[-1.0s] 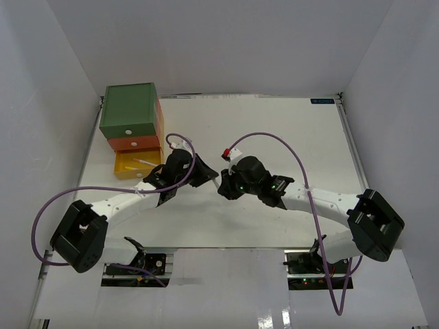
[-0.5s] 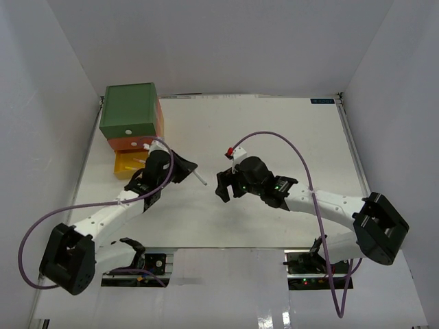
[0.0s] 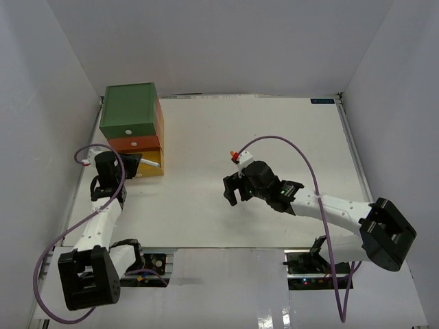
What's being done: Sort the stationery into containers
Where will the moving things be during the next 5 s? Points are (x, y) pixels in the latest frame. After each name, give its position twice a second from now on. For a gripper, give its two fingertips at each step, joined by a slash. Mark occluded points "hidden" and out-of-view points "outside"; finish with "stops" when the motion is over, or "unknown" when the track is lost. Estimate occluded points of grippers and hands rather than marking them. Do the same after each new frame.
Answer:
white marker with orange cap: (237, 162) (237, 162) (237, 162) (236, 162) (233, 165) (226, 176) (213, 179) (213, 179) (188, 171) (153, 162) (147, 164)
robot's left gripper: (140, 157)/(141, 155) (136, 160)/(138, 149) (132, 162)/(140, 145) (140, 173)/(156, 163) (148, 175)/(162, 167) (182, 183)/(195, 174) (204, 177)/(217, 168) (213, 173)/(215, 172) (190, 168)/(191, 166) (133, 157)/(134, 155) (133, 160)/(134, 147)
robot's right gripper: (224, 194)/(241, 183) (230, 193)/(248, 182) (241, 184)/(259, 174) (236, 175)/(249, 167) (238, 171)/(239, 170) (226, 186)/(228, 186) (218, 187)/(219, 186) (217, 187)/(219, 186) (217, 190)/(234, 179) (236, 191)/(254, 180) (241, 194)/(260, 183)

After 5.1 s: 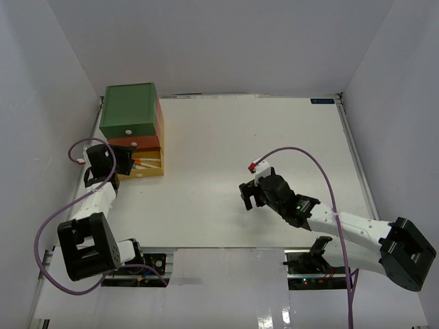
yellow drawer: (139, 163) (139, 163) (139, 163) (139, 161) (139, 156) (139, 151) stops
robot's left gripper: (133, 159)/(134, 147) (132, 171)/(137, 161) (139, 187)/(142, 180) (139, 182)/(141, 172) (138, 174)/(140, 163) (138, 170)/(140, 155) (138, 166)/(140, 150) (139, 167)/(141, 150) (122, 159)/(135, 144) (115, 150)/(140, 147) (118, 174)/(143, 170)
robot's right gripper: (242, 195)/(260, 184) (243, 198)/(261, 186) (243, 198)/(261, 187) (244, 199)/(262, 187) (245, 200)/(262, 188) (245, 199)/(263, 188) (245, 199)/(263, 188) (245, 197)/(264, 186) (253, 184)/(274, 174) (287, 170)/(312, 163) (302, 180)/(327, 174)

